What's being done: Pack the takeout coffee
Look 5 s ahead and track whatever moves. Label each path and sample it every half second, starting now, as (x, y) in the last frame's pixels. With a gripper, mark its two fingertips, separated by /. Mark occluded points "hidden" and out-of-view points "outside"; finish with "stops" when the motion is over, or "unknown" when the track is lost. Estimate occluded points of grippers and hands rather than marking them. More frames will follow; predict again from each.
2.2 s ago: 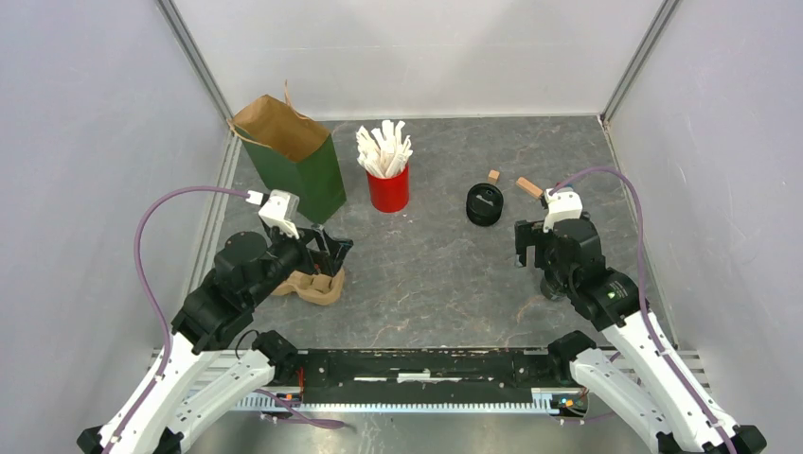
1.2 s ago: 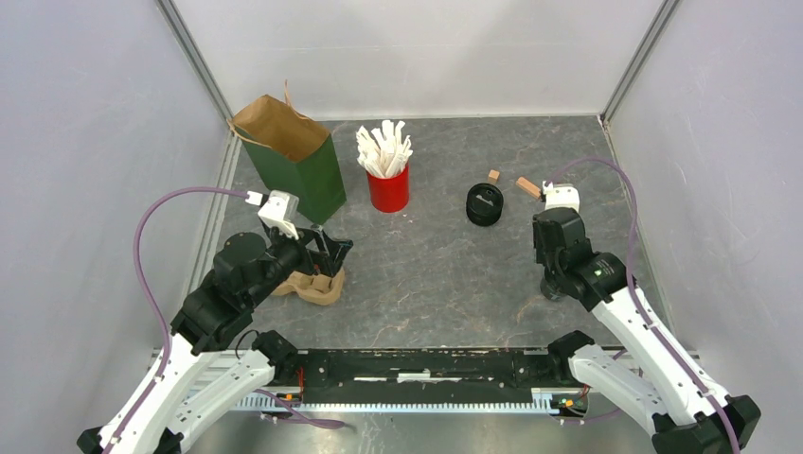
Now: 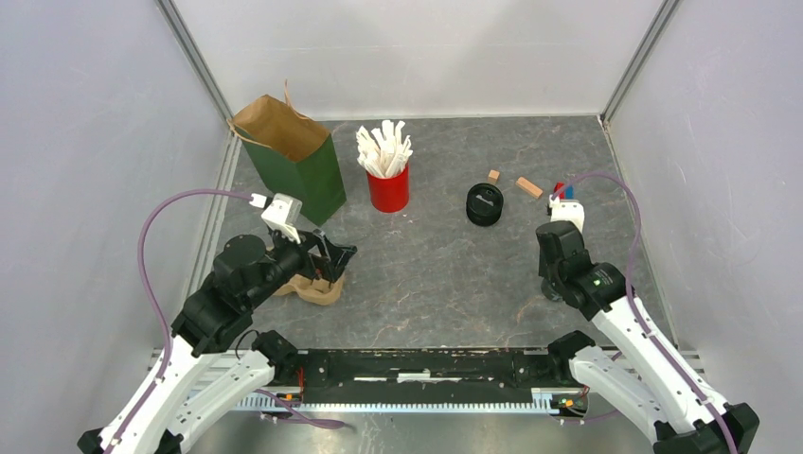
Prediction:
black coffee cup: (571, 265) hidden hidden hidden hidden hidden (571, 257) (548, 237) (516, 241) (462, 278) (452, 287)
robot's right gripper: (550, 258)/(554, 258) (553, 257)/(554, 257) (556, 256)/(560, 257) (554, 256)/(558, 256) (558, 256)/(558, 256) (565, 251)/(565, 251) (574, 236)/(574, 236) (566, 214)/(566, 214) (510, 237)/(510, 237) (459, 273)/(459, 273) (436, 303)/(436, 303)

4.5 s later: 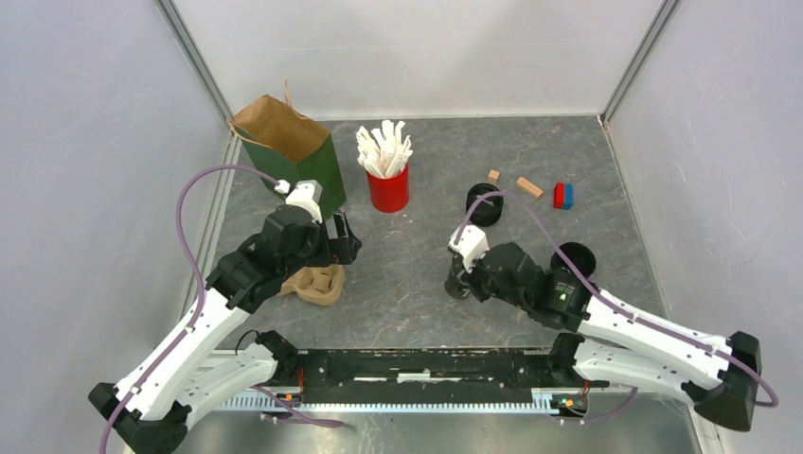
black coffee cup: (462, 278) (452, 287) (444, 295) stops
robot's right gripper: (460, 272)/(460, 272) (436, 303)/(436, 303) (432, 311)/(435, 305) (450, 264)/(461, 255) (473, 212)/(484, 207) (460, 198)/(466, 195) (463, 197)/(469, 195) (465, 197)/(472, 195) (467, 199)/(470, 198) (469, 195)/(469, 195) (469, 201)/(469, 201)

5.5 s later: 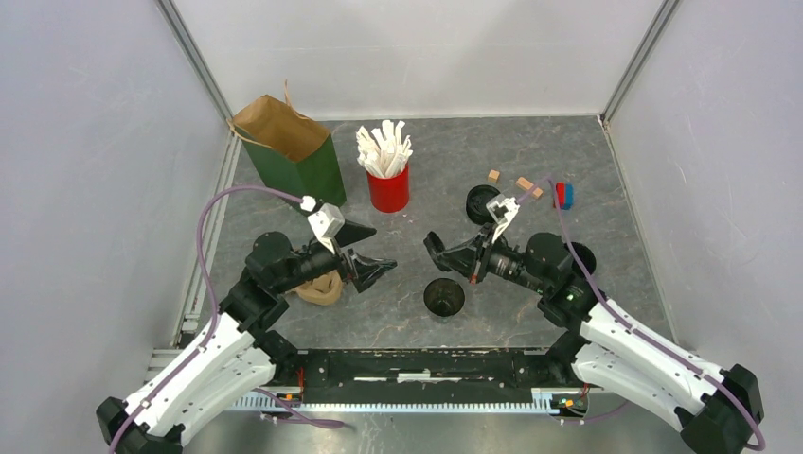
black cup lid: (435, 251) (430, 251) (428, 250) (425, 248) (417, 241) (416, 246) (433, 279) (439, 290) stops
robot's left gripper: (377, 231)/(395, 260) (408, 238)/(421, 275) (416, 235)/(431, 274) (418, 230)/(434, 268) (413, 234)/(428, 267) (397, 227)/(419, 251) (415, 262)/(437, 286) (425, 274)/(447, 298) (429, 280)/(450, 305) stops
robot's right gripper: (437, 255)/(437, 255) (433, 257)/(433, 257) (434, 254)/(434, 254) (434, 253)/(434, 253) (435, 254)/(438, 249) (460, 252)/(488, 238) (479, 261)/(511, 248) (494, 263)/(526, 249) (502, 262)/(535, 249) stops

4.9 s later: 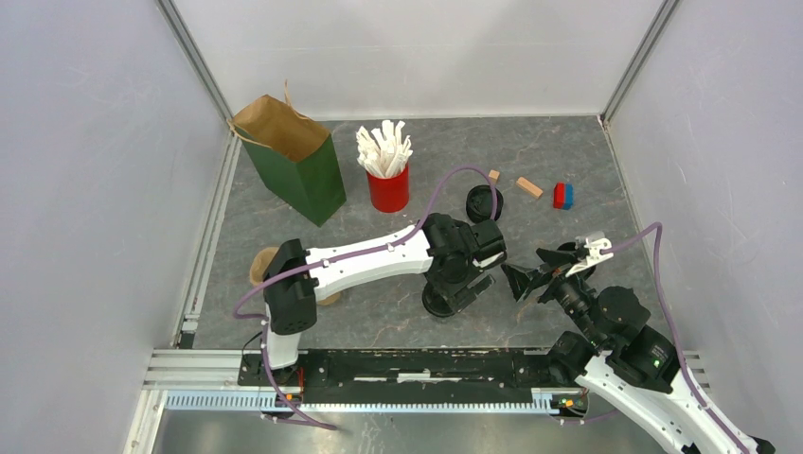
robot's left gripper: (432, 281)/(454, 307) (431, 281)/(453, 308) (425, 264)/(450, 292) (392, 239)/(427, 258) (386, 260)/(414, 270) (407, 278)/(429, 289) (411, 279)/(432, 290) (410, 281)/(430, 291) stops
robot's right gripper: (502, 262)/(535, 249) (503, 262)/(536, 250) (494, 267)/(525, 253) (470, 280)/(496, 265) (458, 286)/(477, 274) (458, 288)/(473, 279) (454, 291)/(468, 281) (452, 281)/(462, 273) (447, 285)/(461, 273) (445, 292)/(458, 280) (446, 291)/(456, 281)

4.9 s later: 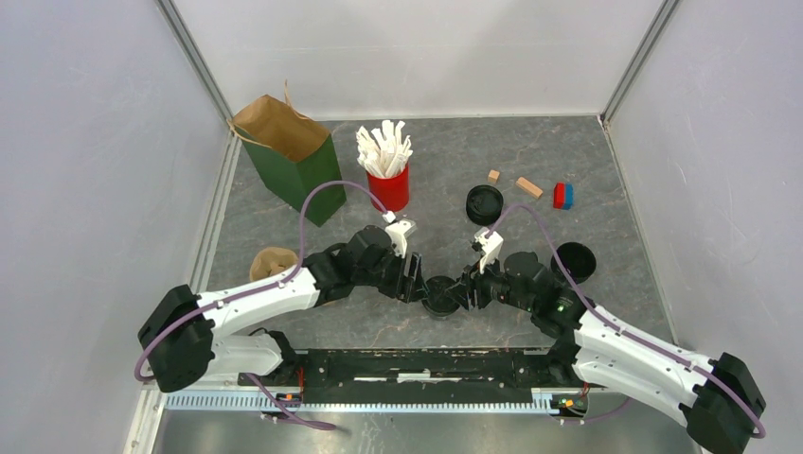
robot's left gripper: (411, 286)/(429, 294) (414, 286)/(430, 292) (420, 287)/(430, 291) (421, 289)/(429, 291) (423, 291)/(430, 292) (424, 289)/(430, 291) (428, 288)/(434, 291) (430, 288)/(436, 291) (431, 287)/(437, 290) (429, 282)/(439, 287) (423, 279)/(442, 285)

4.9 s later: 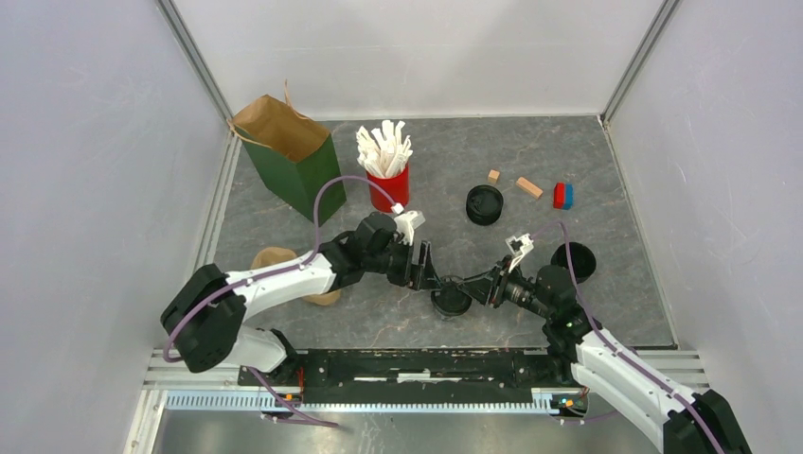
robot's left gripper: (422, 280)/(442, 286) (421, 295)/(439, 296) (423, 308)/(438, 308) (428, 306)/(437, 306) (428, 303)/(436, 303) (422, 289)/(429, 289) stops

